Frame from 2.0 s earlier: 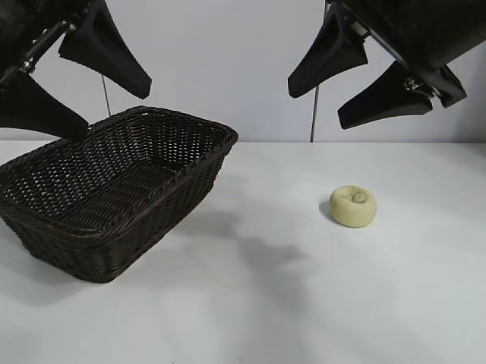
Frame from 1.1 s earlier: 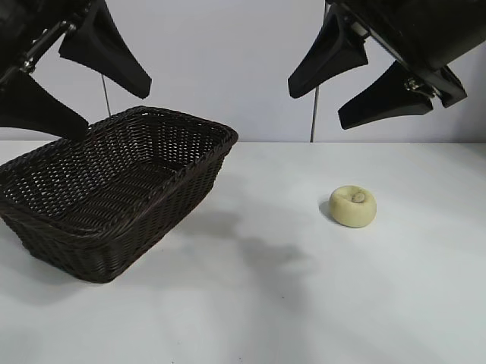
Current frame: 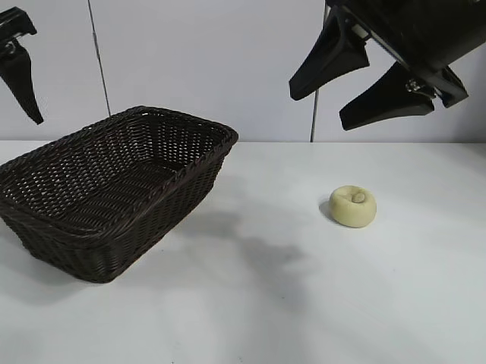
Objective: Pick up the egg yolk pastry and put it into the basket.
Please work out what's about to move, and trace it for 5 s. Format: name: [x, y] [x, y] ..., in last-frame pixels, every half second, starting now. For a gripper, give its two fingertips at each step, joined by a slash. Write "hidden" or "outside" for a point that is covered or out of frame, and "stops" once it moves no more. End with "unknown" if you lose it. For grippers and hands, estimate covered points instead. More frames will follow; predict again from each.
dark wicker basket: [112, 193] [112, 193] [112, 193] [115, 193] [134, 192] [168, 171] [167, 182] [165, 193] [166, 210] [167, 213] [165, 217]
left gripper: [0, 159]/[40, 123] [0, 191]/[49, 155] [3, 239]/[60, 207] [23, 257]/[56, 227] [43, 239]/[50, 222] [66, 198]/[74, 184] [64, 196]/[74, 185] [62, 194]/[73, 187] [65, 205]/[77, 199] [62, 204]/[82, 197] [26, 169]/[91, 150]

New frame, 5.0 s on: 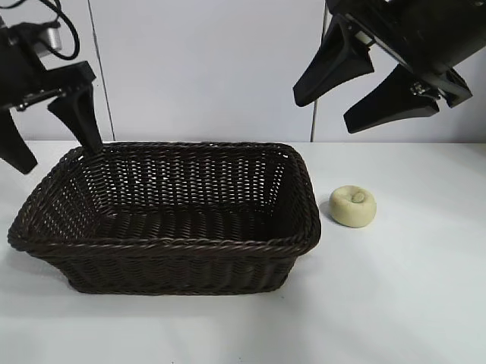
left gripper: [28, 171]/[96, 152] [0, 144]/[26, 127] outside outside outside outside outside outside outside outside outside
right gripper: [297, 102]/[347, 130] [298, 103]/[349, 131] [301, 107]/[352, 133] [301, 107]/[352, 133] [301, 107]/[352, 133] [301, 107]/[352, 133] [301, 107]/[352, 133] [291, 97]/[342, 122] [307, 114]/[359, 128] [356, 132]/[409, 142] [342, 159]/[392, 169]

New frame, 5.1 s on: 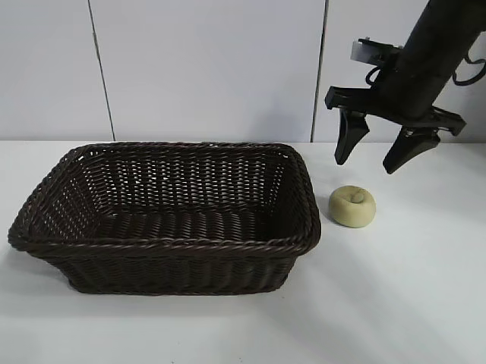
pale yellow egg yolk pastry: [352, 206] [352, 205] [354, 187] [339, 136] [263, 123] [186, 110] [167, 158] [172, 211] [175, 224] stops
right gripper: [339, 164]/[389, 173] [337, 196]/[377, 203] [350, 186]/[368, 185] [335, 136]/[352, 131] [258, 125]/[276, 119] [182, 114]/[200, 106] [162, 163]/[181, 154] [162, 209]/[188, 201] [144, 188]/[208, 182] [197, 149]/[258, 142] [281, 128]/[337, 123]

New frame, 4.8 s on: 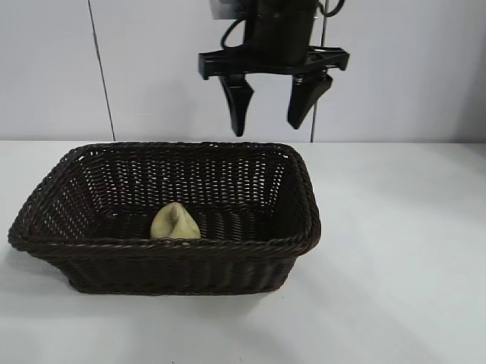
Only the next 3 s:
right gripper: [238, 136]/[295, 128] [346, 116]/[401, 115] [388, 112]/[444, 114] [409, 105]/[471, 108] outside outside outside

